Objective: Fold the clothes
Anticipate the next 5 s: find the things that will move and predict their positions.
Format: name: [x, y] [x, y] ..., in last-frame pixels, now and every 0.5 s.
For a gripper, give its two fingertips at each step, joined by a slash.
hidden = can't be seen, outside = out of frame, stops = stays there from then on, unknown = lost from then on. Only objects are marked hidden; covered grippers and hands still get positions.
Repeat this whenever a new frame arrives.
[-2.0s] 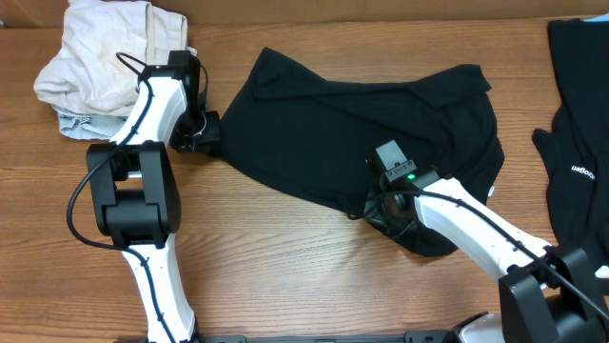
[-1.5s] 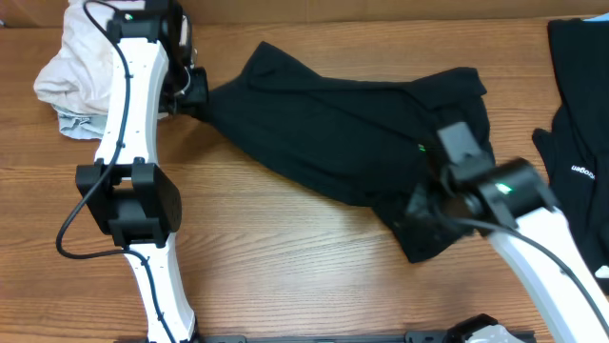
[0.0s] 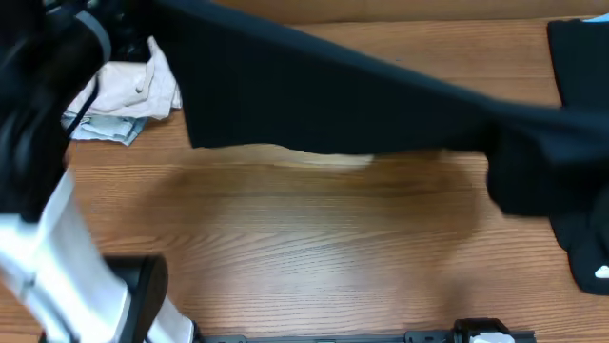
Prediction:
black t-shirt: [366, 107] [360, 162] [342, 82] [403, 22] [392, 51] [379, 89] [371, 124] [357, 139] [357, 141] [355, 136] [354, 133]
robot's left gripper: outside outside outside outside [208, 29]/[208, 29] [198, 67]/[198, 67] [200, 90]/[200, 90] [202, 139]/[203, 139] [206, 138]/[206, 138] [210, 100]/[210, 100] [214, 100]/[214, 99]
robot's right gripper: outside outside outside outside [551, 19]/[551, 19] [577, 73]/[577, 73] [542, 144]/[542, 144] [491, 215]/[492, 215] [480, 193]/[480, 193] [482, 149]/[482, 149] [488, 125]/[488, 125]

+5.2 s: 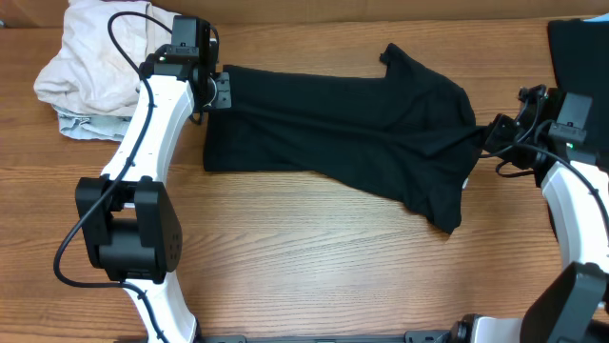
robot's left gripper: [213, 100]/[214, 100] [203, 132]/[203, 132] [196, 156]/[197, 156] [193, 154]/[193, 154] [224, 119]/[225, 119] [219, 121]/[235, 119] [197, 112]/[238, 104] [197, 26]/[244, 28] [218, 70]/[255, 73] [219, 68]/[253, 75] [235, 69]/[238, 69]
robot's right gripper: [485, 132]/[485, 132] [491, 150]/[491, 150] [489, 206]/[490, 206] [487, 174]/[487, 174] [477, 152]/[477, 152] [476, 145]/[476, 145] [465, 119]/[505, 138] [447, 81]/[493, 90] [445, 84]/[491, 94] [445, 85]/[491, 95] [444, 88]/[482, 97]

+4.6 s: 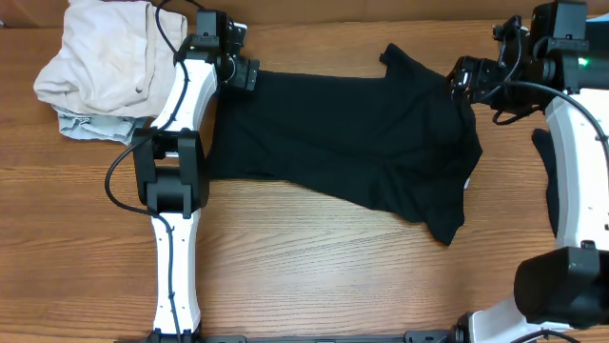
black t-shirt: [354, 136] [353, 137] [350, 138] [348, 139] [348, 139] [349, 139] [342, 142] [337, 145] [339, 142] [348, 130] [374, 106]
robot's left gripper: [219, 68]/[253, 74] [236, 70]/[236, 70] [221, 67]/[222, 67] [244, 81]/[245, 81] [243, 81]/[243, 81] [238, 83]/[238, 83] [237, 82]/[237, 82] [237, 77]/[238, 77] stops
robot's right gripper: [444, 86]/[489, 96] [444, 87]/[481, 96] [450, 38]/[485, 43] [431, 70]/[459, 75] [441, 86]/[444, 87] [438, 88]/[438, 88] [357, 134]/[378, 133] [413, 81]/[440, 87] [407, 103]/[425, 107] [414, 105]/[414, 105] [471, 50]/[471, 50]

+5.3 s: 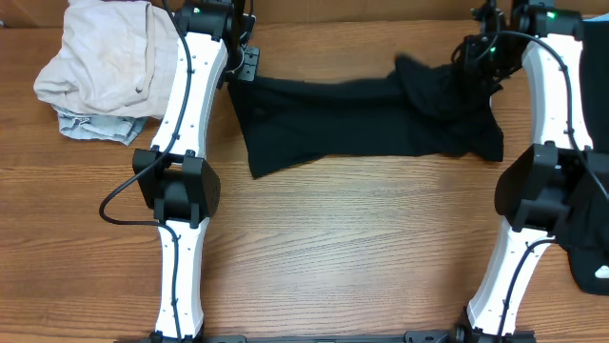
black t-shirt: [367, 116] [367, 118] [367, 118] [367, 118] [362, 110] [344, 111] [329, 112] [331, 113] [331, 113] [331, 113] [335, 110]
robot's left gripper: [238, 76]/[238, 76] [238, 75]/[238, 75] [238, 75]/[238, 75] [238, 75]/[238, 75] [236, 74]/[236, 74] [210, 52]/[210, 52] [207, 66]/[208, 66] stops
robot's right gripper: [454, 68]/[454, 68] [452, 64]/[472, 67] [380, 39]/[412, 31] [386, 72]/[406, 69] [422, 35]/[424, 35] [461, 29]/[466, 29] [456, 50]/[460, 50] [430, 63]/[448, 66] [427, 70]/[440, 79] [430, 72]/[436, 77] [449, 16]/[450, 16]

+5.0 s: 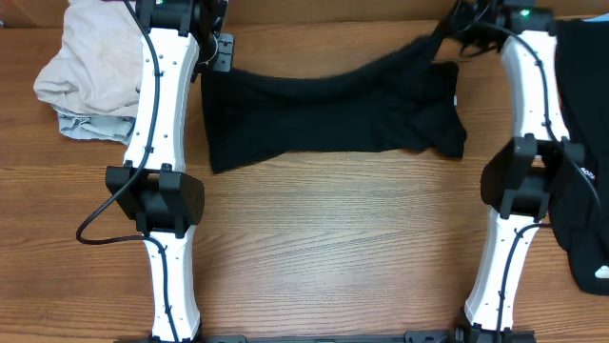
black t-shirt: [335, 110] [338, 112] [340, 115] [343, 117] [343, 117] [343, 117] [343, 117] [344, 117] [311, 108] [324, 110] [338, 111]
robot's left gripper: [212, 66]/[212, 66] [209, 66]/[209, 66] [207, 75]/[207, 75] [189, 110]/[231, 116] [199, 117]/[240, 117] [196, 134]/[237, 132] [209, 137]/[244, 133] [235, 141]/[238, 141] [196, 89]/[198, 89] [244, 80]/[246, 80] [274, 75]/[277, 76]
robot's right gripper: [449, 16]/[450, 16] [466, 23]/[466, 23] [451, 86]/[451, 86] [436, 109]/[458, 116] [437, 97]/[461, 107] [435, 96]/[461, 106] [434, 89]/[463, 101] [437, 93]/[459, 104] [414, 98]/[414, 98] [401, 100]/[401, 100] [429, 59]/[429, 59]

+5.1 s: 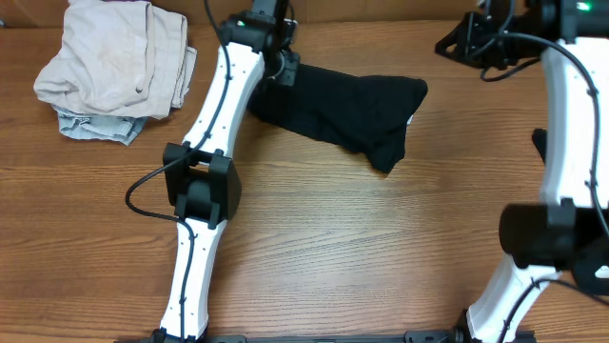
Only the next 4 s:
black t-shirt: [341, 111] [346, 110] [345, 110] [344, 110] [344, 110] [348, 113] [394, 132] [407, 142] [369, 146]
robot's left gripper: [282, 77]/[284, 78] [308, 81]/[348, 93] [240, 53]/[285, 56] [205, 63]/[252, 62] [203, 63]/[251, 63] [204, 63]/[251, 63] [211, 63]/[258, 64] stops
robot's right gripper: [437, 50]/[438, 50] [452, 48]/[456, 49] [425, 78]/[454, 89] [376, 126]/[410, 138] [382, 135]/[414, 147] [389, 151]/[396, 154] [447, 163]/[447, 164] [455, 130]/[455, 130] [330, 133]/[330, 133]

